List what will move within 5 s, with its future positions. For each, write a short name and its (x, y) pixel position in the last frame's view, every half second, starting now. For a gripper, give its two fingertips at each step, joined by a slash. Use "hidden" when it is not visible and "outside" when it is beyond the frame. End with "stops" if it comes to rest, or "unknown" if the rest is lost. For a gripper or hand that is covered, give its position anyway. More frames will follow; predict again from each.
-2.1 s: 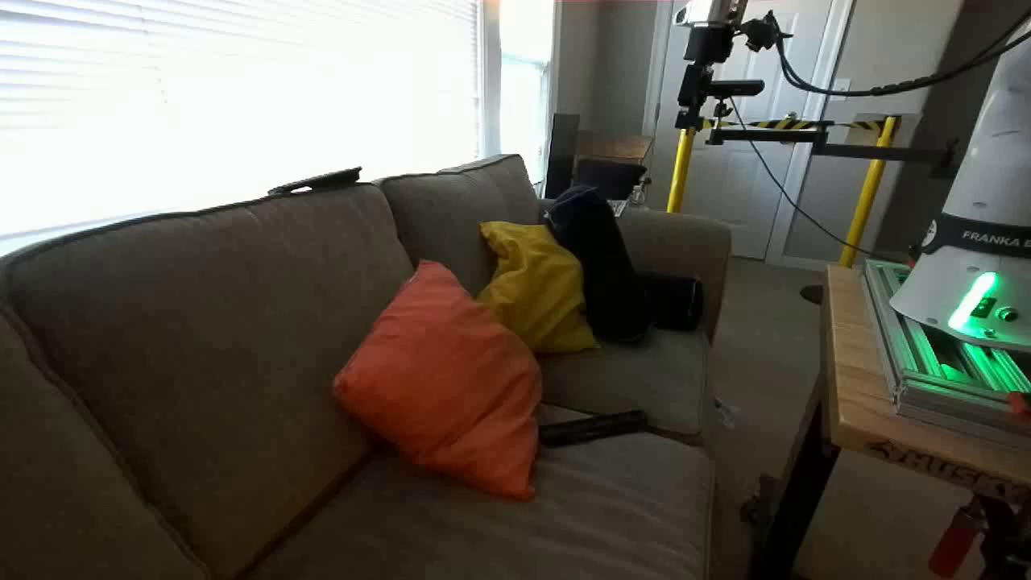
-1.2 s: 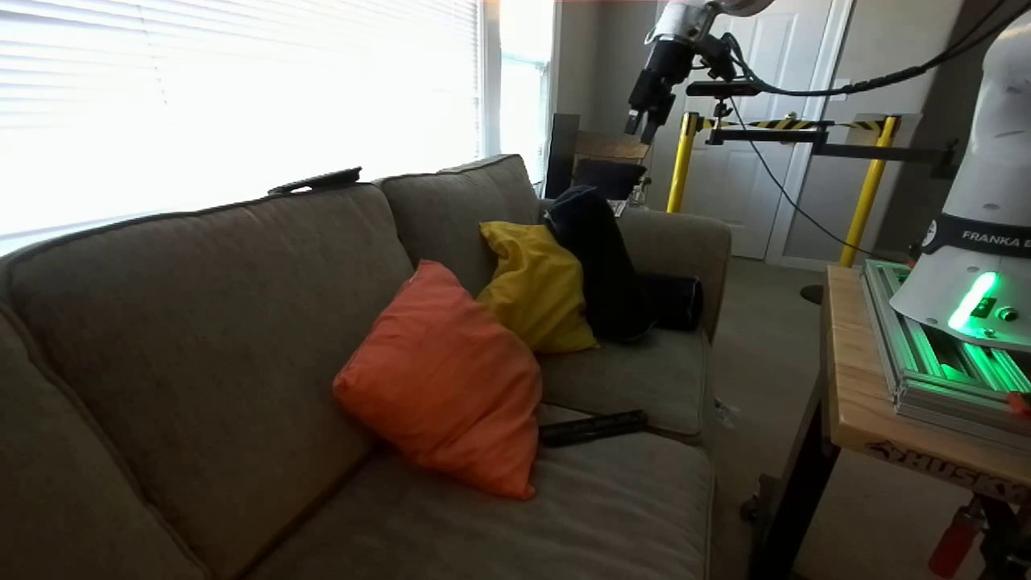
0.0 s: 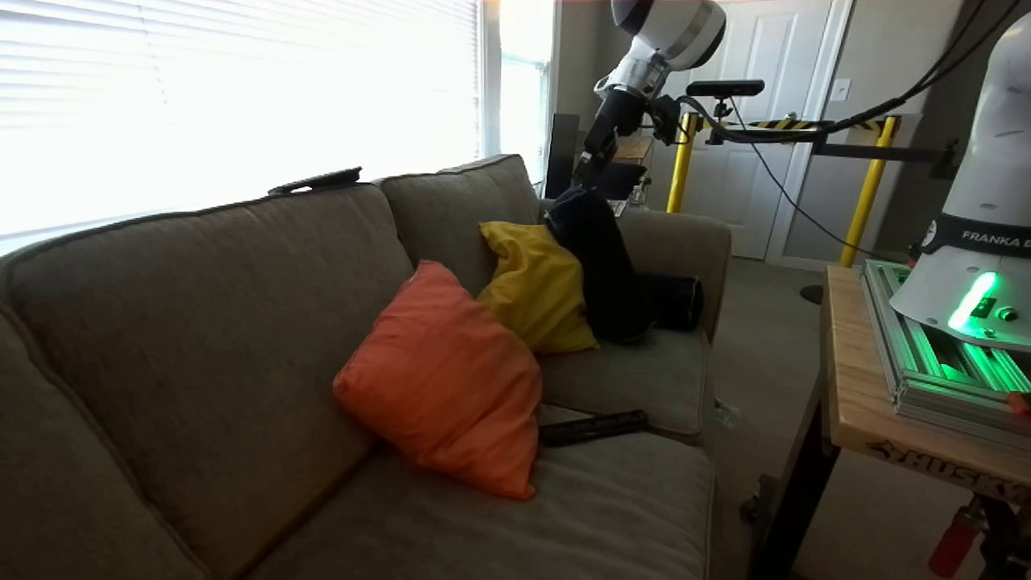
gripper: (586, 189)/(580, 177) (548, 229)/(549, 221) (504, 249)/(499, 251) (499, 247)/(490, 253) (505, 265)/(490, 279) (519, 290)/(501, 305) (477, 276)/(458, 277) (474, 282)/(457, 283) (467, 300)/(450, 304) (459, 311)/(449, 315) (457, 304)/(456, 304)

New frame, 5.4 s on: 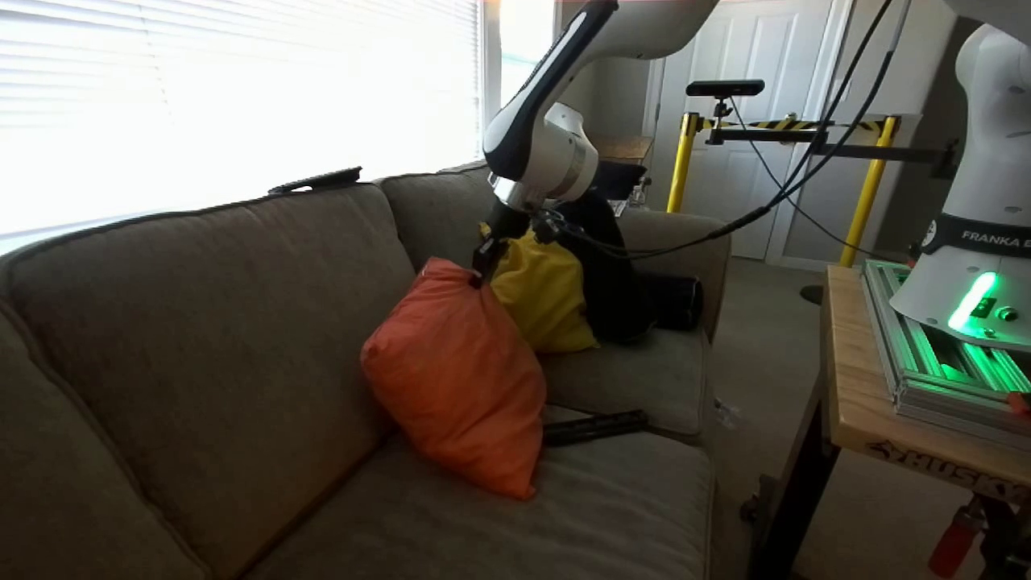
orange pillow: (462, 377) (477, 362) (502, 342) (537, 313) (562, 288) (573, 284) (525, 335) (516, 347) (488, 367) (477, 375) (478, 375)
gripper: (476, 285)/(475, 286) (499, 265)/(498, 265) (509, 232)/(508, 232) (533, 211)/(533, 211) (551, 197)/(551, 198) (540, 208)/(540, 209) (513, 242)/(512, 243) (503, 255)/(500, 258) (495, 251)/(478, 264) (517, 266)/(495, 282) (535, 277)/(517, 291)

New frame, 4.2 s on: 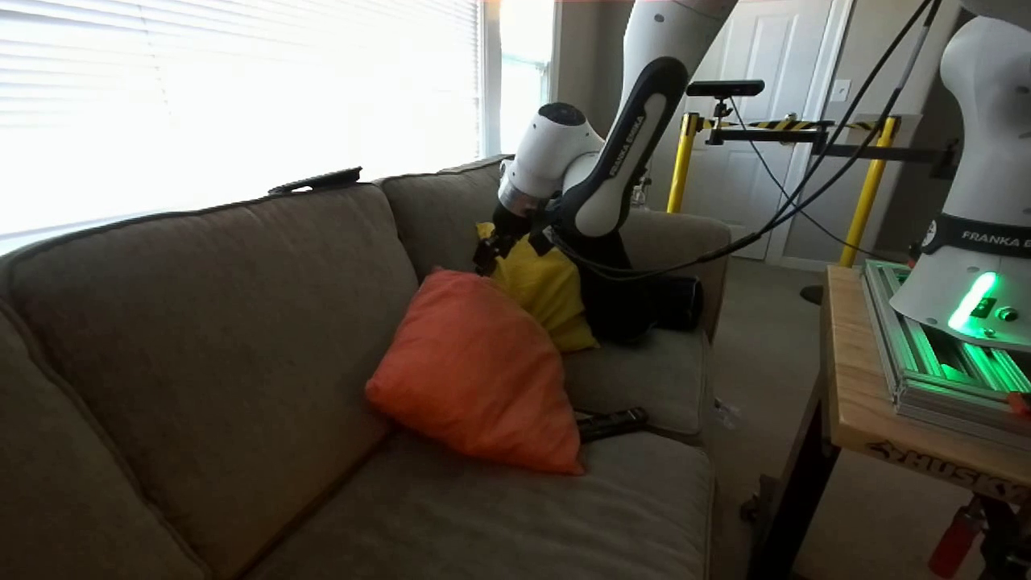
orange pillow: (477, 375) (478, 375) (478, 375) (479, 375) (480, 375) (480, 375) (495, 371) (522, 368) (550, 368) (549, 375) (535, 393)
gripper: (500, 256)/(480, 272) (524, 270)/(503, 284) (538, 286)/(523, 300) (531, 312)/(517, 325) (519, 328)/(511, 334) (519, 326)/(519, 326) (543, 301)/(542, 302) (558, 284)/(558, 285) (580, 286)/(580, 287) (581, 292)/(580, 294) (542, 273)/(535, 285)

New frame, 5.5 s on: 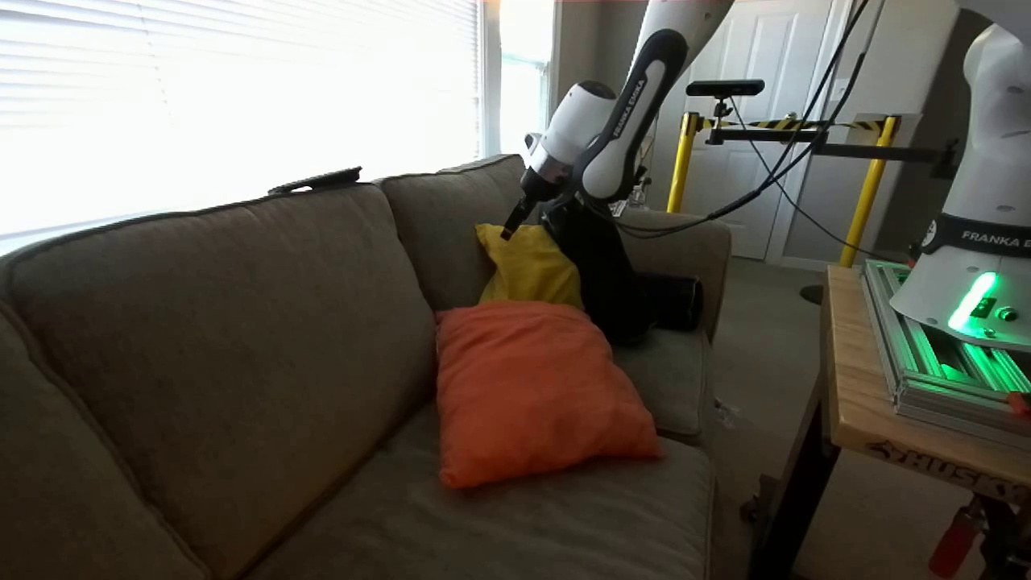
yellow pillow: (528, 290) (528, 290) (528, 291) (529, 293) (528, 291) (523, 288) (516, 275) (500, 253) (484, 227) (462, 197) (446, 186)
black bolster pillow: (599, 264) (599, 264) (599, 264) (598, 266) (597, 269) (595, 271) (596, 274) (598, 277) (595, 282) (583, 290) (567, 300)
gripper: (518, 219)/(505, 237) (526, 205)/(508, 226) (537, 241)/(517, 261) (526, 266)/(514, 276) (507, 267)/(507, 267) (499, 246)/(499, 246) (495, 212)/(494, 212) (492, 168)/(491, 168) (486, 128)/(485, 128) (471, 71)/(471, 71) (447, 36)/(446, 35)

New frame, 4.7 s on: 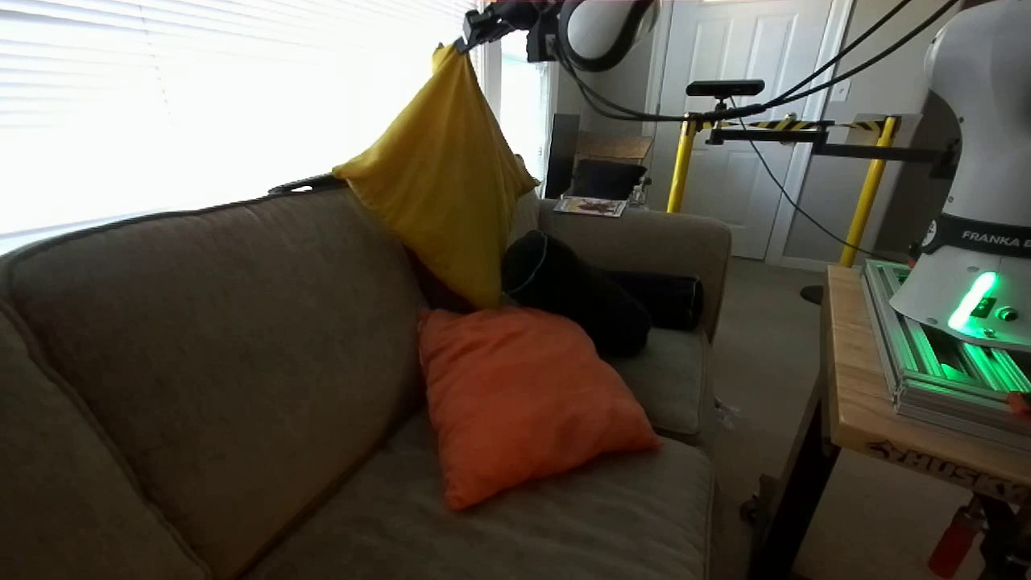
yellow pillow: (446, 179) (449, 193) (488, 208) (494, 234) (496, 230) (552, 221) (541, 225) (529, 247) (512, 267) (489, 306) (482, 325)
black bolster pillow: (575, 295) (560, 305) stops
gripper: (459, 46)/(459, 46) (450, 39)/(450, 39) (485, 60)/(484, 60) (516, 103)/(516, 103) (519, 92)/(519, 92) (543, 53)/(543, 53) (553, 68)/(552, 68) (539, 130)/(539, 130) (492, 140)/(491, 140) (427, 163)/(419, 162) (419, 166)/(406, 164)

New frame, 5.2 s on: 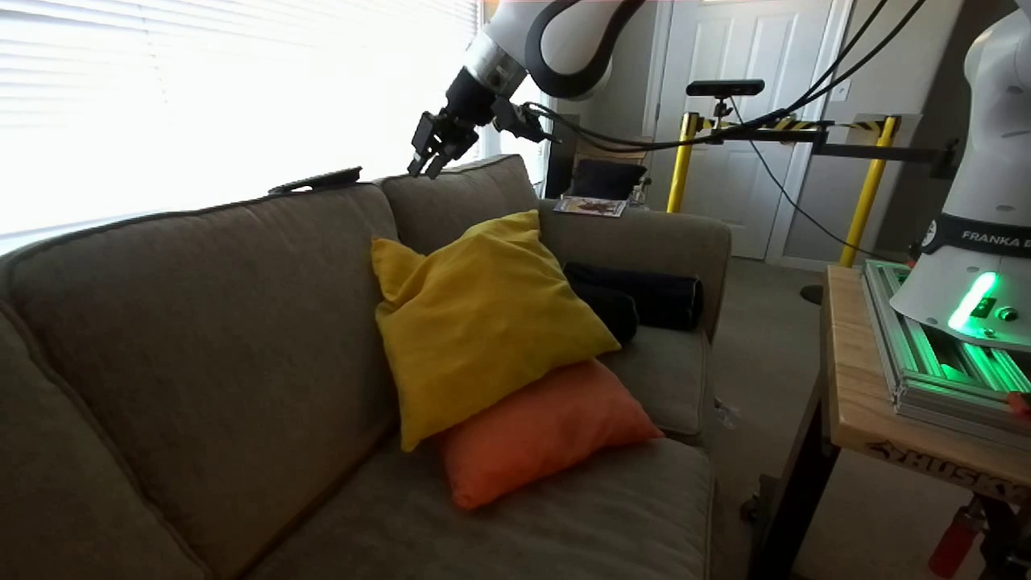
yellow pillow: (482, 325) (482, 325) (482, 325) (482, 325) (477, 332) (474, 336) (473, 332) (474, 327) (482, 338) (487, 349) (487, 351)
gripper: (430, 175)/(413, 174) (505, 204)/(477, 210) (545, 230)/(518, 237) (549, 239)/(528, 244) (514, 265)/(506, 266) (496, 263)/(494, 263) (491, 222)/(489, 222) (493, 197)/(491, 196) (520, 222)/(518, 222) (541, 257)/(535, 256) (520, 230)/(497, 230)

